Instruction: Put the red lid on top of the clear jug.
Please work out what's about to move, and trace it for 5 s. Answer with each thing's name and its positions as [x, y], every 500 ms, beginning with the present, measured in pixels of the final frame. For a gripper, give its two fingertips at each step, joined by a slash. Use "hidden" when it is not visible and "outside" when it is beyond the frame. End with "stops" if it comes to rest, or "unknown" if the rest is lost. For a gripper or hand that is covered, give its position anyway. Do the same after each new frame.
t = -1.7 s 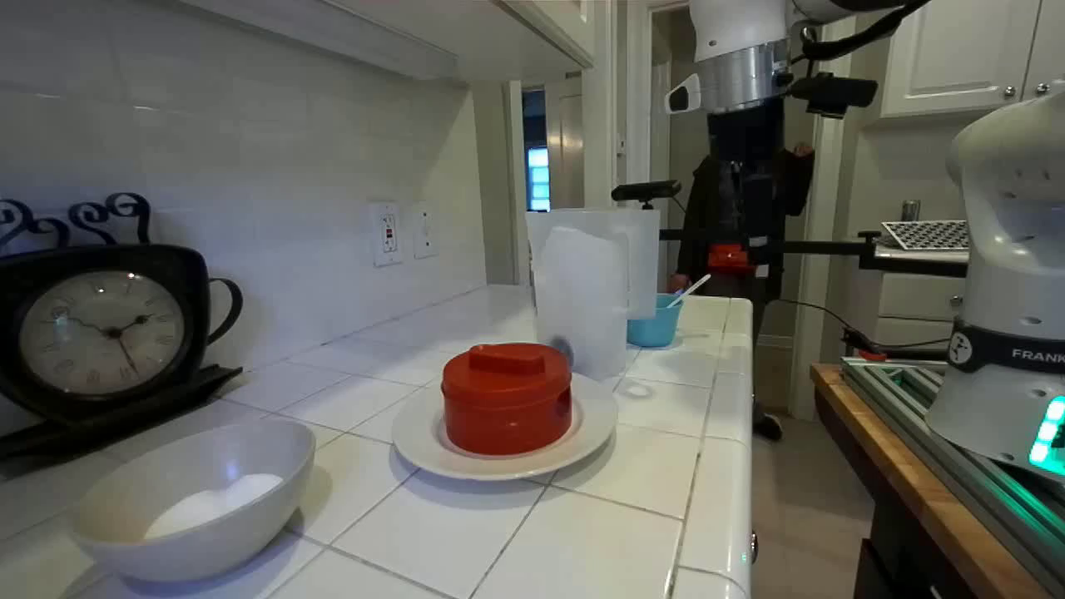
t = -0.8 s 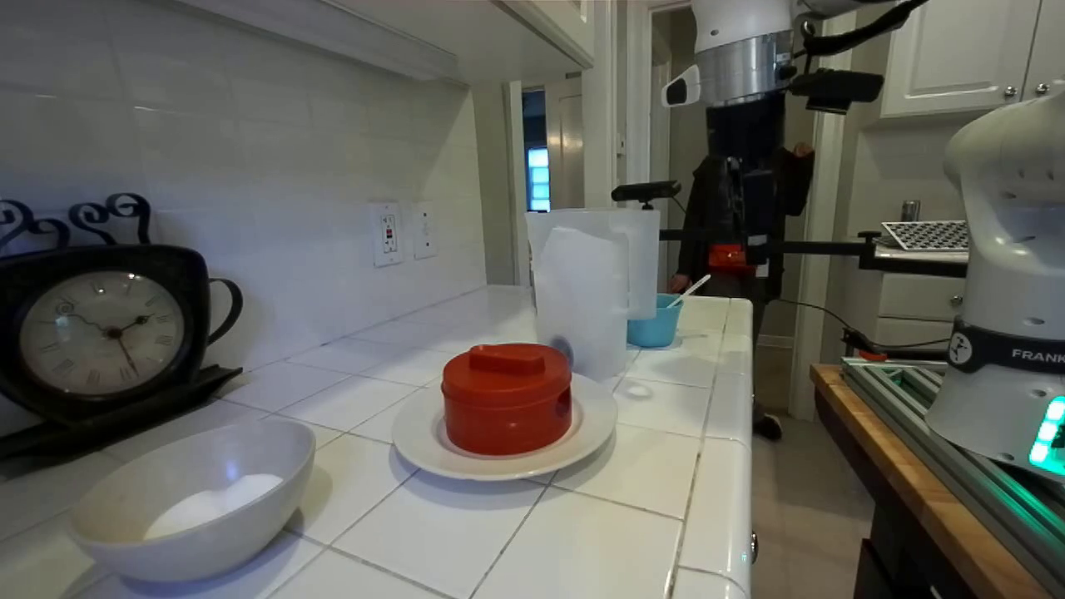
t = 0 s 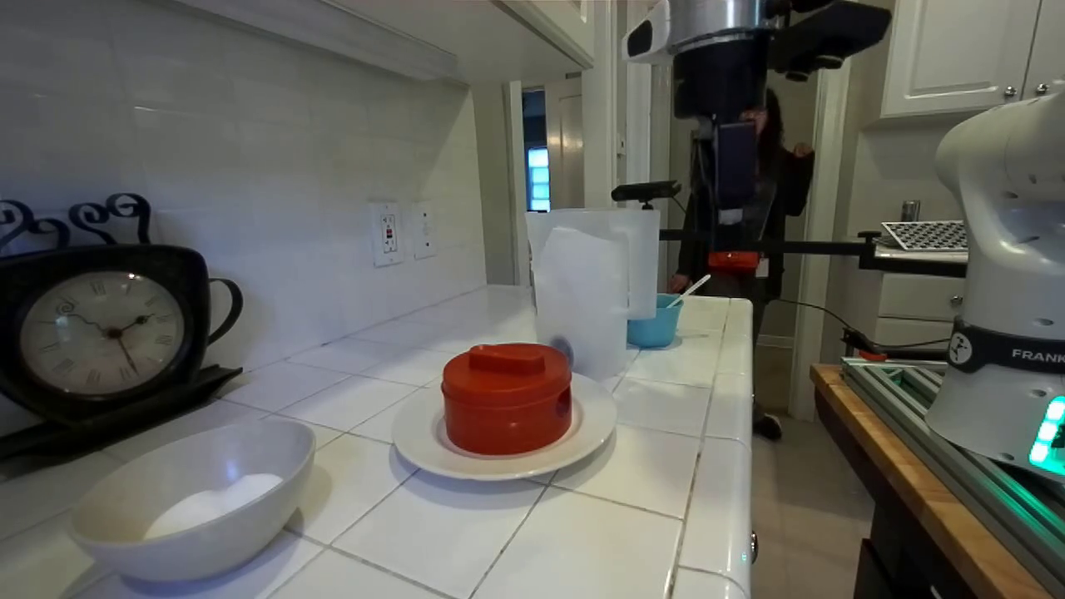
red lid: [508, 399] [508, 399] [508, 399] [508, 399] [508, 399] [508, 399] [508, 399] [508, 399] [509, 389] [505, 339] [508, 283]
gripper: [705, 232]/[724, 250] [668, 241]/[681, 258] [621, 254]/[616, 272] [562, 280]/[536, 295] [548, 303]/[520, 326] [539, 320]/[511, 346] [534, 335]/[512, 358] [530, 344]/[513, 364] [524, 353]/[515, 364] [517, 342]/[507, 352] [525, 241]/[515, 246]

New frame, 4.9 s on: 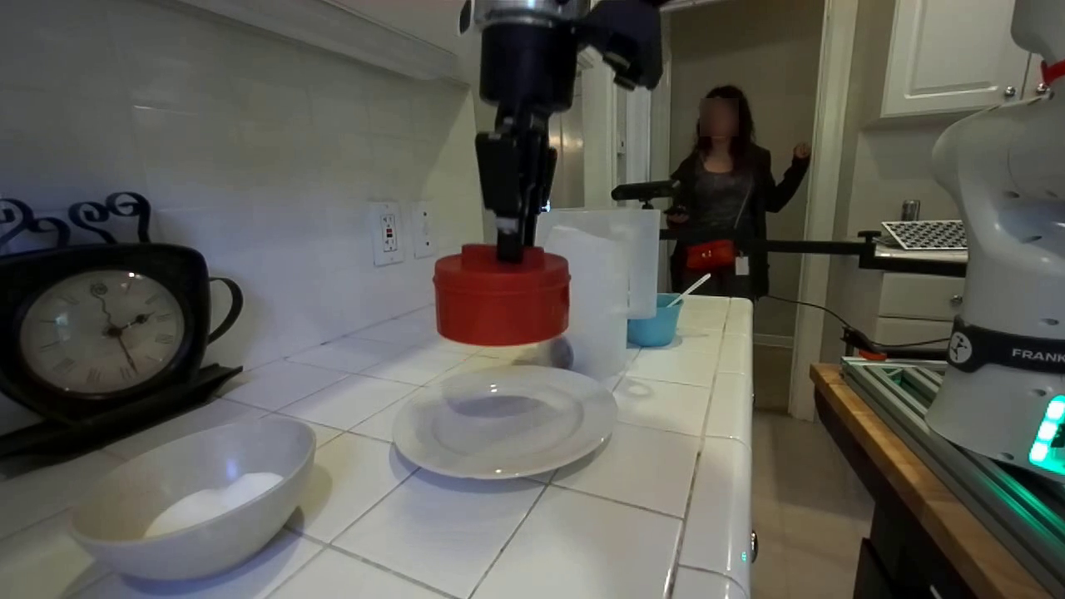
red lid: [503, 296] [540, 197] [572, 129] [584, 125] [588, 150] [585, 170] [577, 181] [576, 176] [575, 172] [580, 175] [582, 181]
gripper: [519, 257]/[510, 262] [565, 149]/[558, 149] [591, 94]/[584, 91] [599, 98]/[589, 95] [603, 122]/[592, 120] [598, 151]/[585, 150] [592, 157]/[577, 156] [588, 156]/[573, 154] [590, 146]/[575, 143] [594, 150]/[579, 148] [597, 156]/[582, 155]

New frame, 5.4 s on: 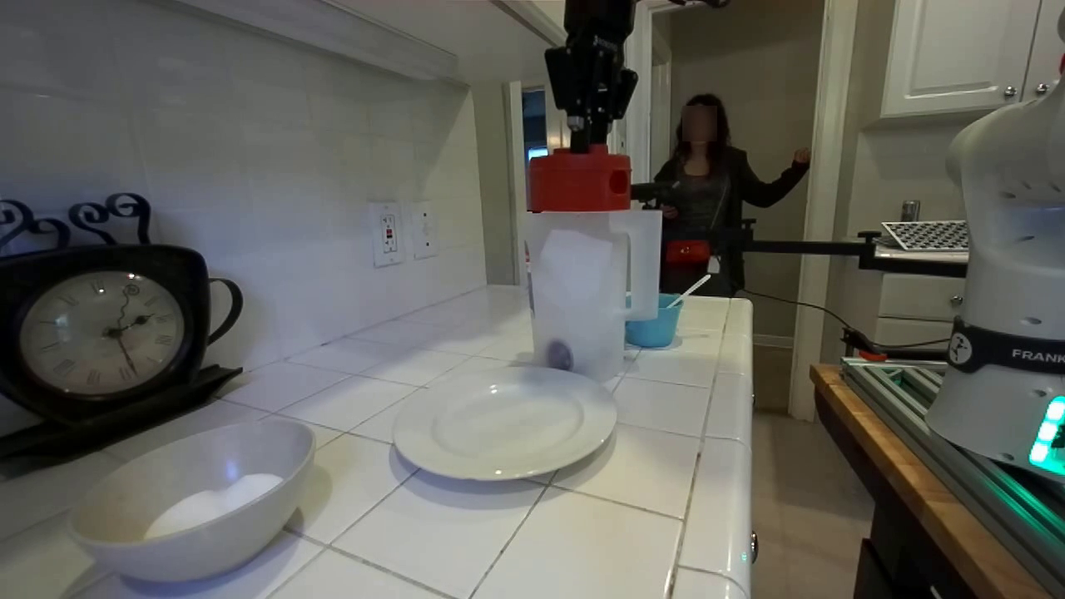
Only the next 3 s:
gripper: [595, 156]/[580, 154] [591, 161]/[576, 160] [589, 171]/[574, 170] [599, 158]/[563, 155] [658, 96]/[621, 86] [701, 74]/[671, 65] [701, 74]/[671, 66]

